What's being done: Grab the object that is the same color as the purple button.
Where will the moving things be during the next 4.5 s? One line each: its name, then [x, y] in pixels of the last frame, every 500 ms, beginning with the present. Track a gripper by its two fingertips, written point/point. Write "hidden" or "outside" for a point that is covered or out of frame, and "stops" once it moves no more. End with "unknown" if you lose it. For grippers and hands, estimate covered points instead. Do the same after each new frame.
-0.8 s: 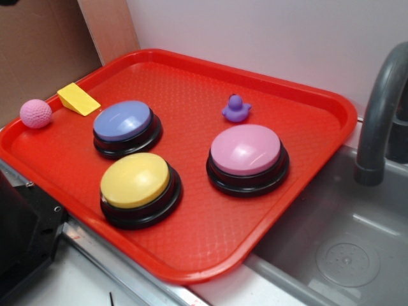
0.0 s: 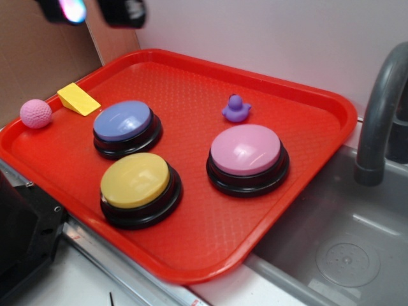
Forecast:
purple rubber duck: [237, 110] [237, 110] [237, 110] [237, 110] [237, 110] [236, 109] [236, 108] [236, 107] [222, 102] [173, 38]
robot's right gripper: [80, 27]/[128, 29] [157, 48]/[211, 40] [164, 55]/[214, 52] [174, 71]/[222, 71] [195, 92]/[240, 97] [204, 109]/[246, 115] [217, 112]/[258, 118] [225, 111]/[264, 118] [212, 102]/[242, 107] [145, 20]/[179, 22]

